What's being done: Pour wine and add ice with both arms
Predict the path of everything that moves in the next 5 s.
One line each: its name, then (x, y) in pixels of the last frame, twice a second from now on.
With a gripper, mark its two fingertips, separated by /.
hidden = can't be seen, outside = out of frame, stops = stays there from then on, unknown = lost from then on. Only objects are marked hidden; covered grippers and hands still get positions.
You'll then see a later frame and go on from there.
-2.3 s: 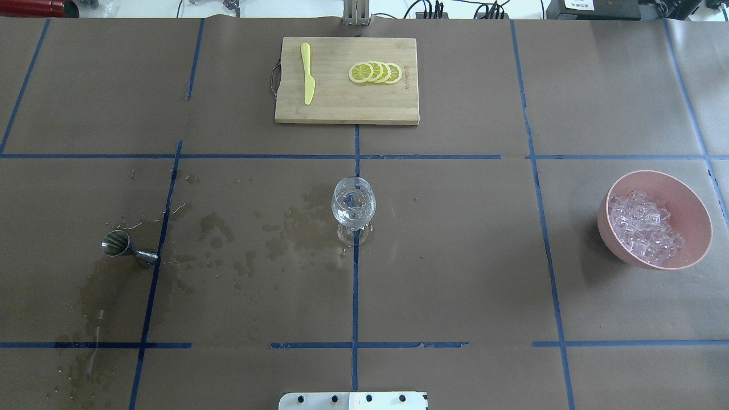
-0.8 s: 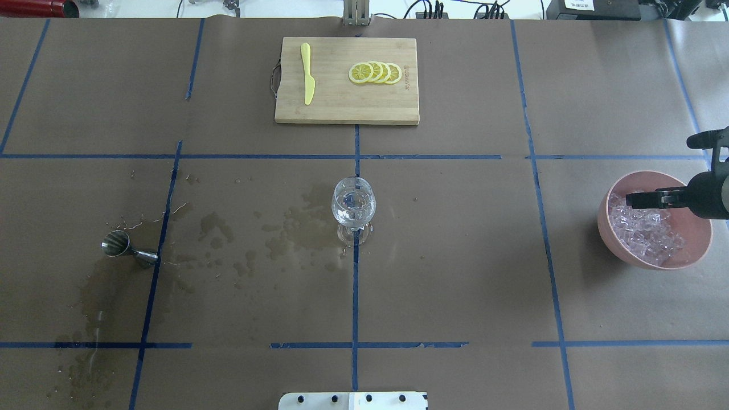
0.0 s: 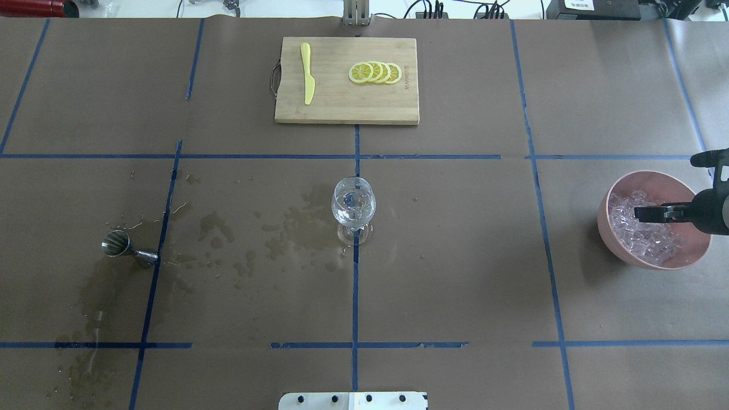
clear ice cube: (646, 221) (646, 221) (646, 221) (646, 221) (642, 215) (631, 205) (609, 186) (580, 170) hidden hidden hidden
robot's right gripper: (633, 213)/(673, 209) (631, 220)/(670, 216) (630, 221)/(667, 217) (637, 220)/(653, 218) (640, 219)/(649, 218) (627, 205)/(636, 203) (606, 186)/(615, 184) (547, 159)/(556, 158) (453, 146)/(464, 146) (389, 168)/(400, 168) (352, 174)/(364, 174)

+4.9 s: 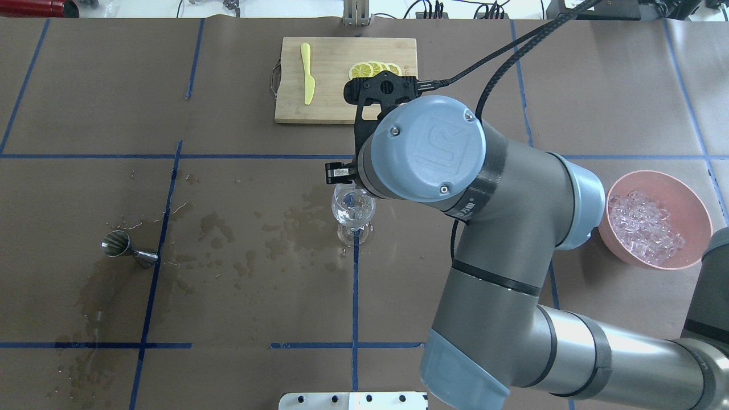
robot's right gripper: (356, 175)/(369, 174) (340, 180)/(352, 179) (339, 188)/(357, 186) (327, 192)/(379, 187) (374, 173)/(427, 165) (477, 133)/(526, 117) (605, 126)/(648, 104) outside outside outside outside

